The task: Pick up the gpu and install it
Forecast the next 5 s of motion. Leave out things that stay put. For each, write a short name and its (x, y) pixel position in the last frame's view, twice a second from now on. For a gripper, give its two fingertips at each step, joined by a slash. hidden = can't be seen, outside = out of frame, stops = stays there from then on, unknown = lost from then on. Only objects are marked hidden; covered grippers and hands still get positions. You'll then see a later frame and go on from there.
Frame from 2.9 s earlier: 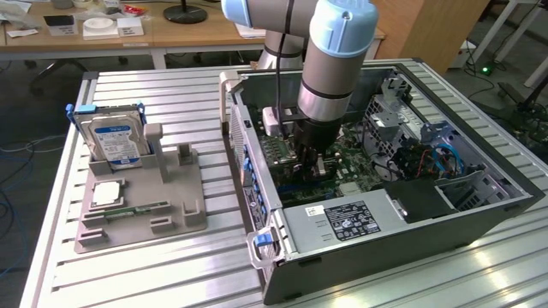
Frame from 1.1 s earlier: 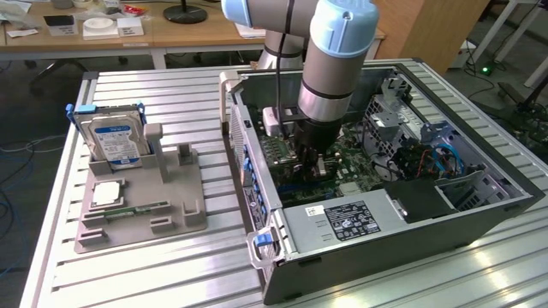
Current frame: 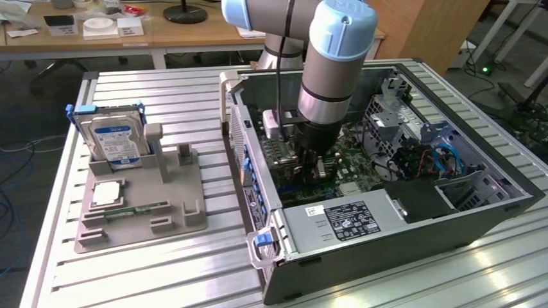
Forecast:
gripper: (300, 179)/(303, 186) (300, 179)/(303, 186) (300, 179)/(303, 186) (300, 180)/(302, 187) (300, 179)/(302, 187) (300, 178)/(303, 188) (301, 174)/(305, 184) (303, 168)/(307, 179) (305, 163)/(309, 173) (307, 158)/(311, 169) (308, 162)/(309, 165)

